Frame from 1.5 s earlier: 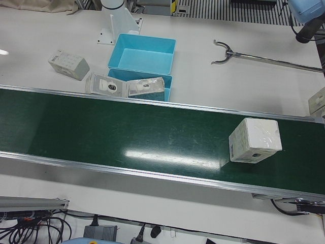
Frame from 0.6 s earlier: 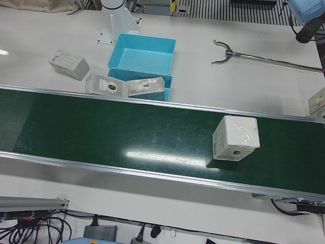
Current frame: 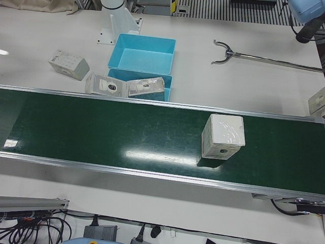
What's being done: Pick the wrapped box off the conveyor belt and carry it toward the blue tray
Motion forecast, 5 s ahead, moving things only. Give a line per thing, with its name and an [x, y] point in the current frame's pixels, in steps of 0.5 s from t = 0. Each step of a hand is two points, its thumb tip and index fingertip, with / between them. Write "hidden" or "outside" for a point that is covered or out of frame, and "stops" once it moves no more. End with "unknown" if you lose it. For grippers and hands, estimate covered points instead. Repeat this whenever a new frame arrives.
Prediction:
white plastic-wrapped box: [222, 137] [212, 136] [202, 135] [191, 133] [181, 132] [170, 131] [160, 130] [149, 129] [139, 127] [129, 126] [119, 125]

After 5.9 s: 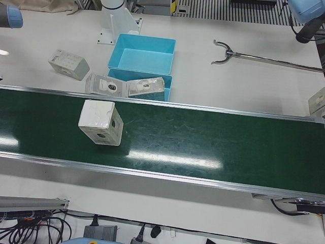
white plastic-wrapped box: [102, 123] [92, 122] [83, 121] [73, 120] [63, 118] [54, 117] [44, 116] [36, 115] [28, 114] [20, 113] [18, 105]
white five-fingered robot hand: outside outside outside [7, 83]/[0, 128] [10, 84]/[0, 129] [13, 85]/[0, 131] [16, 87]/[0, 133] [18, 88]/[0, 135] [20, 88]/[0, 136] [21, 88]/[1, 137] [15, 81]/[6, 124]

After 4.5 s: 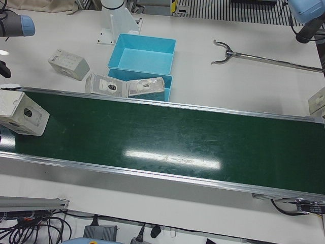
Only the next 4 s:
white plastic-wrapped box: [19, 113] [18, 105] [21, 93] [42, 66] [64, 39] [96, 30] [117, 37] [135, 49] [152, 61]
white five-fingered robot hand: [21, 88]/[1, 137] [15, 80]/[6, 123] [12, 68]/[14, 106] [28, 37]/[31, 78] [44, 5]/[49, 51] [82, 2]/[92, 43] [94, 4]/[104, 42] [97, 8]/[107, 44] [101, 11]/[110, 45]

